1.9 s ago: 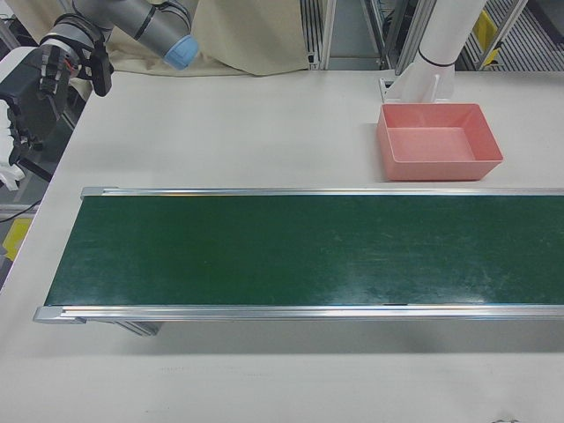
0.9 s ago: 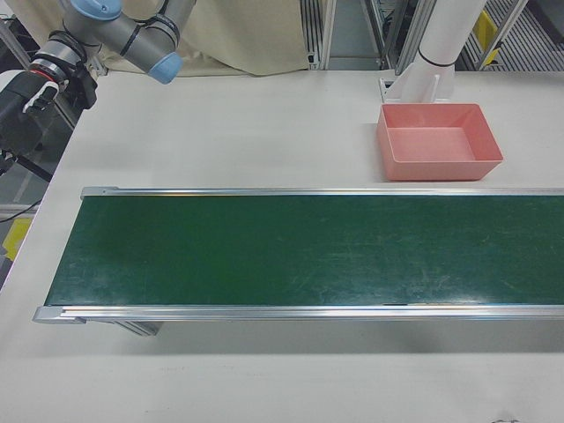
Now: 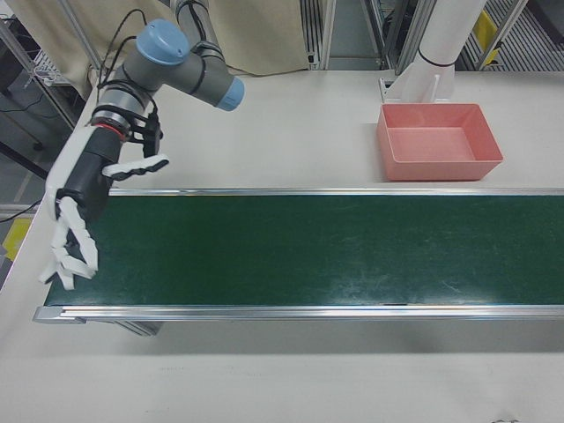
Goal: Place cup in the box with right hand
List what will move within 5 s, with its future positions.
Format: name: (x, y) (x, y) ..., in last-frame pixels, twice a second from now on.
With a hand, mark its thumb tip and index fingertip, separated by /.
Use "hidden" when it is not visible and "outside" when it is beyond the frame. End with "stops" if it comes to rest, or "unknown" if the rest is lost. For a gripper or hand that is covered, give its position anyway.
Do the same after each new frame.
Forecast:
blue plastic cup: hidden hidden hidden hidden hidden hidden hidden hidden hidden (527, 233) (494, 233)
white five-fingered robot hand: (167, 160)/(93, 269) (245, 175)/(187, 276) (323, 191)/(281, 283) (401, 207)/(375, 289) (391, 199)/(365, 291) (382, 201)/(353, 291) (382, 212)/(347, 291) (385, 214)/(352, 289) (388, 213)/(358, 287) (391, 212)/(364, 285) (398, 209)/(374, 280)

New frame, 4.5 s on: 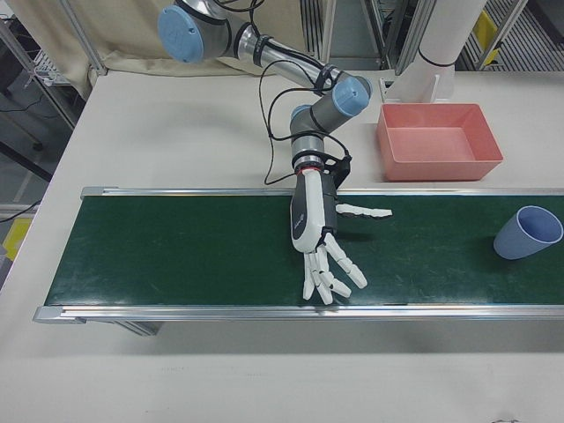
blue plastic cup: (528, 233) (495, 233) (461, 233) (428, 232) (395, 232) (378, 227) (367, 219) (405, 170) (443, 122) (471, 85) hidden
white five-fingered robot hand: (391, 212)/(364, 286) (398, 209)/(374, 280) (405, 205)/(384, 275) (408, 203)/(389, 272) (406, 204)/(388, 272) (398, 212)/(384, 265) (393, 215)/(384, 253) (422, 161)/(427, 200) (451, 106)/(469, 147) (474, 65)/(501, 110) (475, 65)/(501, 121)

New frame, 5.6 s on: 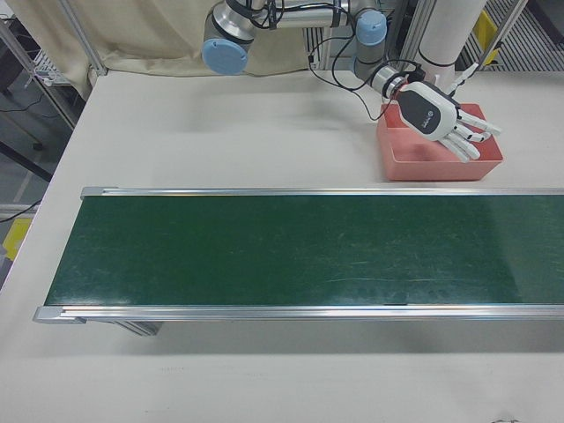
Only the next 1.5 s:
white five-fingered robot hand: (477, 64)/(501, 132) (473, 39)/(508, 117) (407, 50)/(420, 145) (326, 70)/(310, 183)

